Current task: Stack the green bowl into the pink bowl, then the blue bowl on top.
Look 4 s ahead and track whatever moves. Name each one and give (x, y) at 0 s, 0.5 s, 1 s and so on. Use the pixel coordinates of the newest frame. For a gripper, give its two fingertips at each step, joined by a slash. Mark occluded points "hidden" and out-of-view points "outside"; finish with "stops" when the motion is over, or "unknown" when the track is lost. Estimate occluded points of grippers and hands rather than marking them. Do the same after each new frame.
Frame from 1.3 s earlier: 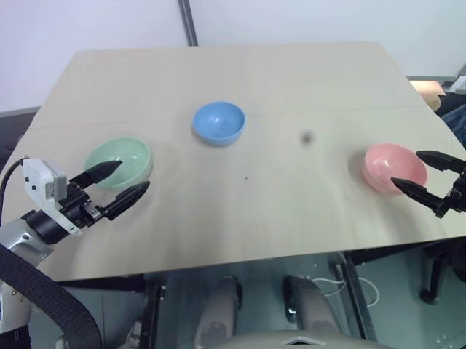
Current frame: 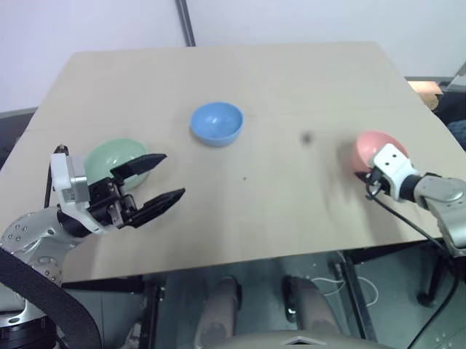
pink bowl: (380, 156) (304, 155) (256, 156) stops
green bowl: (116, 165) (116, 165) (116, 165) (121, 153) (181, 139) (258, 151) stops
blue bowl: (215, 124) (215, 124) (215, 124) (215, 124) (215, 124) (215, 124) (215, 124) (210, 113) (261, 76)
left gripper: (167, 155)/(185, 190) (131, 156)/(162, 177) (109, 163)/(143, 180) (125, 161)/(144, 176) (191, 152)/(201, 162) (263, 153)/(261, 177) (199, 119)/(202, 137) (213, 125)/(218, 135) (248, 101)/(258, 116)
right gripper: (367, 164)/(354, 173) (297, 159)/(285, 178) (253, 149)/(241, 182) (264, 140)/(251, 175) (295, 134)/(276, 167) (325, 134)/(301, 161) (325, 138)/(301, 168) (330, 139)/(304, 168) (336, 136)/(309, 164)

